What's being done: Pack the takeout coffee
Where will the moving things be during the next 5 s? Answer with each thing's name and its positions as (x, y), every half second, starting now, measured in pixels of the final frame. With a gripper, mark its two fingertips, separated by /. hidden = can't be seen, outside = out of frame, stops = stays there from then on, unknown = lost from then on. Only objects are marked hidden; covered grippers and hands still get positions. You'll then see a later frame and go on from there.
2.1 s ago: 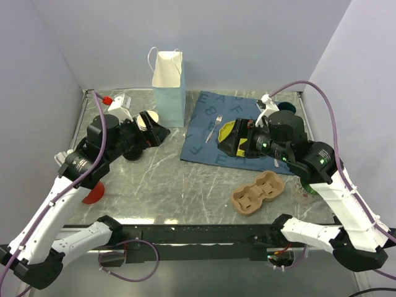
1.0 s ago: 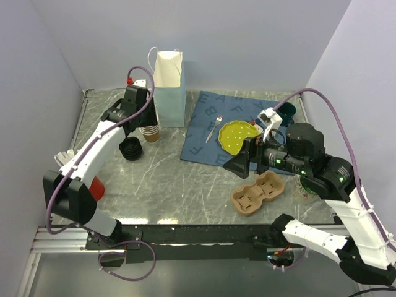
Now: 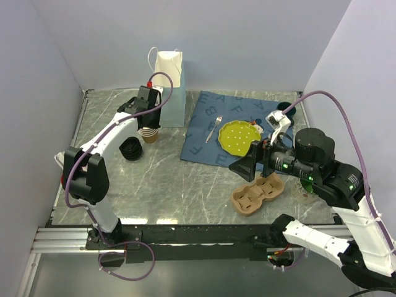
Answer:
stack of brown paper cups: (148, 129) (149, 131) (152, 131) (152, 132) (153, 135) (158, 138) (159, 138) (160, 139) stops
brown paper cup: (147, 124) (147, 126) (149, 126) (149, 128) (151, 130) (156, 134) (158, 133) (159, 134) (160, 135) stops
robot's left gripper: (153, 125)/(156, 125) (155, 124)/(155, 124) (158, 119)/(158, 119) (156, 122)/(156, 122) (160, 124)/(160, 124) (162, 126)/(166, 127) (159, 131)/(167, 133) (159, 130)/(164, 132) (162, 133)/(167, 136) (163, 128)/(168, 130) (163, 134)/(169, 137)
robot's right gripper: (228, 164)/(245, 155) (227, 162)/(244, 154) (220, 159)/(237, 151) (219, 158)/(236, 150) (217, 152)/(234, 147) (201, 130)/(213, 134) (199, 124)/(209, 128) (193, 122)/(202, 126) (189, 120)/(196, 124) stops

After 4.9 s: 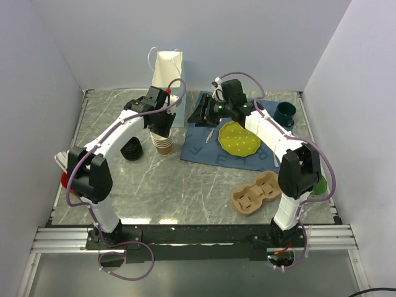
robot's left gripper: (164, 135)/(168, 136) (166, 126)/(171, 128) (168, 137)/(171, 139) (169, 137)/(169, 137) (169, 136)/(169, 136) (168, 133)/(168, 133) stops
robot's right gripper: (188, 121)/(195, 124) (189, 122)/(196, 125) (189, 122)/(196, 125) (189, 122)/(196, 125) (185, 126)/(186, 127) (175, 127)/(175, 127) (172, 128)/(172, 128) (171, 126)/(171, 126) (171, 130)/(171, 130) stops

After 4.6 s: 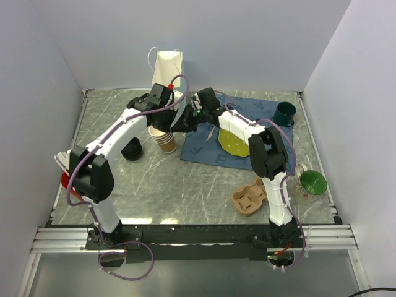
stack of brown paper cups: (163, 139) (163, 138) (164, 137) (165, 136) (165, 135) (162, 133) (161, 132) (160, 131) (159, 129) hidden (159, 129)
brown paper cup: (160, 134) (161, 133) (161, 132) (163, 131) (163, 130) (161, 127) (160, 123) (158, 118) (163, 115) hidden (181, 174)
robot's left gripper: (168, 131)/(168, 131) (169, 130)/(169, 130) (169, 130)/(169, 130) (171, 127)/(171, 127) (171, 127)/(171, 127) (169, 126)/(169, 126) (166, 121)/(166, 121) (165, 116)/(165, 116) (166, 108)/(166, 108) (187, 147)/(187, 147) (195, 172)/(195, 172)
robot's right gripper: (170, 131)/(171, 131) (171, 130)/(172, 130) (172, 127)/(172, 128) (172, 127)/(173, 127) (172, 128)/(173, 128) (172, 130)/(172, 130) (171, 129)/(172, 129) (171, 127)/(172, 127) (184, 127)/(185, 128) (219, 143)/(233, 149) (244, 150)/(264, 154)

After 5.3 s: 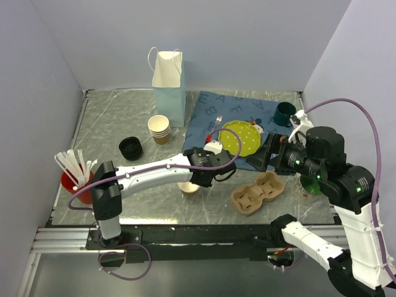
black cup lid: (131, 147) (131, 147) (131, 147) (131, 147) (131, 147) (131, 147) (128, 142) (132, 124) (156, 116) (169, 119) (171, 132)
robot's left gripper: (196, 179)/(201, 180) (189, 163)/(204, 165) (131, 139)/(143, 134) (131, 138)/(141, 135) (134, 139)/(141, 137) (136, 141)/(140, 140) (136, 138)/(137, 138) (139, 120)/(139, 120) (163, 107)/(163, 107) (165, 114)/(165, 113) (169, 124)/(169, 123)
robot's right gripper: (247, 157)/(267, 160) (246, 163)/(266, 162) (248, 169)/(267, 167) (246, 168)/(265, 167) (240, 161)/(260, 161) (239, 158)/(259, 159) (238, 157)/(258, 158) (230, 149)/(247, 149) (217, 129)/(227, 130) (195, 113)/(199, 115) (196, 137)/(201, 124)

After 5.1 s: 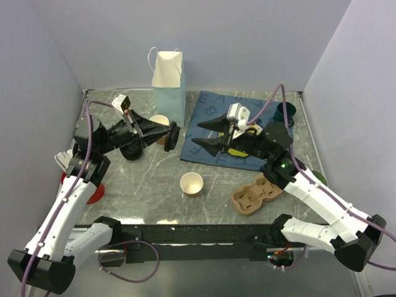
black cup lid: (172, 137) (173, 139) (172, 139) (171, 139) (172, 140) (176, 143) (196, 163) (196, 178) (188, 174) (191, 179) (192, 180)
robot's left gripper: (170, 129)/(170, 128) (171, 130)/(170, 129) (170, 130)/(170, 130) (170, 131)/(169, 131) (170, 132)/(169, 130) (172, 124)/(171, 112) (144, 126)/(157, 111) (138, 163)/(154, 151) (123, 156)/(141, 144) stops
robot's right gripper: (192, 138)/(197, 124) (180, 136)/(183, 125) (177, 135)/(179, 127) (175, 136)/(178, 128) (177, 131)/(177, 131) (186, 136)/(186, 136) (211, 166)/(211, 166) (201, 170)/(201, 170) (197, 170)/(197, 170) (202, 177)/(202, 177) (202, 177)/(202, 177)

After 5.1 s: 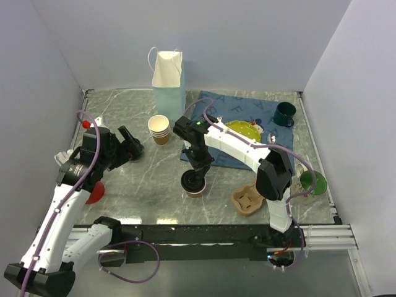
robot's left gripper: (123, 158)/(141, 147) (123, 158)/(142, 147) (123, 158)/(142, 147) (123, 158)/(143, 148) (123, 158)/(143, 148) (131, 158)/(149, 150) (155, 164)/(167, 160) (176, 172)/(184, 171) (180, 175)/(189, 175) (184, 177)/(192, 176) (179, 176)/(189, 175)
robot's right gripper: (202, 177)/(202, 177) (201, 176)/(201, 176) (204, 179)/(204, 179) (204, 178)/(204, 178) (202, 177)/(202, 177) (201, 178)/(203, 177) (198, 174)/(201, 173) (207, 182)/(218, 181) (200, 182)/(211, 182) stops

